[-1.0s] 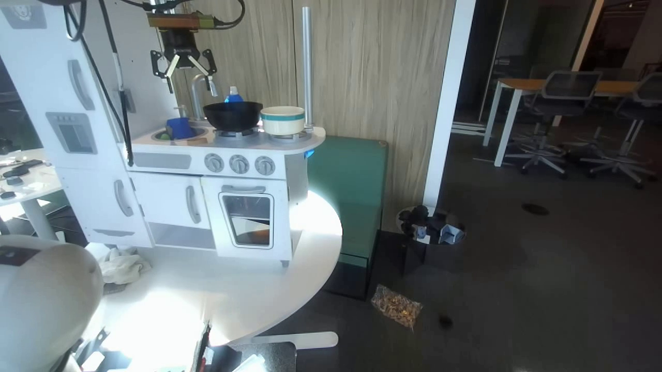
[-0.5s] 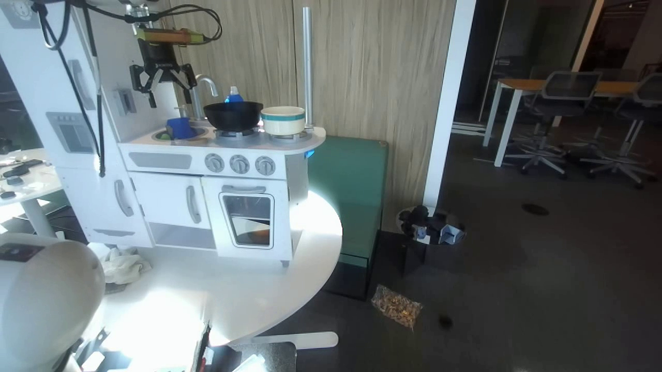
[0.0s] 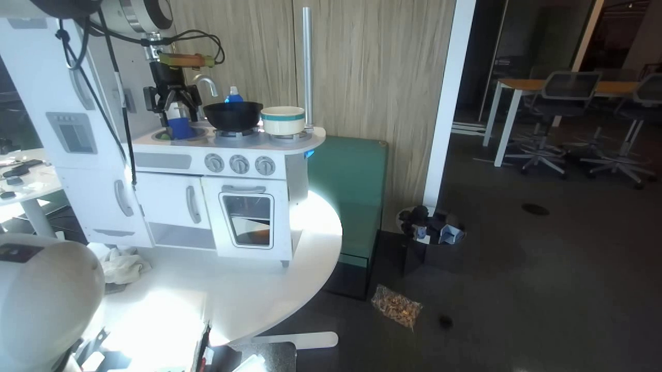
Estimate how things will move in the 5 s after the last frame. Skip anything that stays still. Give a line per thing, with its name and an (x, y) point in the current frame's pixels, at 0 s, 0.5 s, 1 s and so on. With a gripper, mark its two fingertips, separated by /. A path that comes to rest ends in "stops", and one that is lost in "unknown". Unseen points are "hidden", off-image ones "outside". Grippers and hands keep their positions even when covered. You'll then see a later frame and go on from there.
black utensil with silver handle: hidden hidden hidden hidden (183, 114) (191, 89) (197, 79) (203, 69) (216, 77) (220, 92) (225, 91)
gripper: (195, 121)/(168, 126) (189, 130)/(164, 134) (182, 138)/(170, 140) (180, 136)/(179, 137) (185, 117)/(184, 118) (200, 88)/(199, 89) (214, 70)/(212, 70) (208, 65)/(206, 66) (223, 83)/(221, 83) (225, 102)/(223, 103) (228, 102)/(226, 102)

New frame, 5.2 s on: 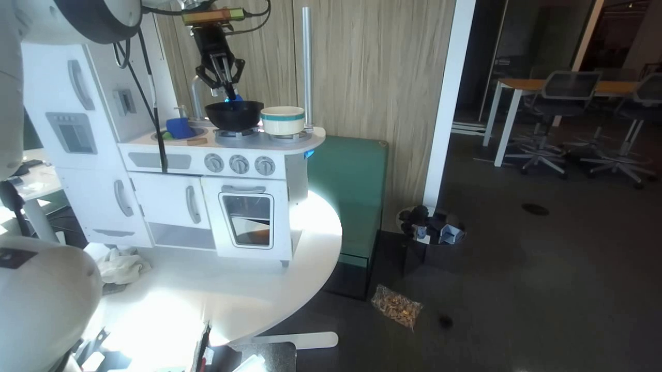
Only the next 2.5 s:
black utensil with silver handle: (230, 89) (236, 88) (225, 90) (218, 95) (210, 100) (205, 103)
gripper: (235, 99)/(233, 99) (240, 96)/(238, 97) (230, 99)/(229, 99) (219, 107)/(217, 107) (213, 110)/(211, 111) (212, 113)/(210, 114)

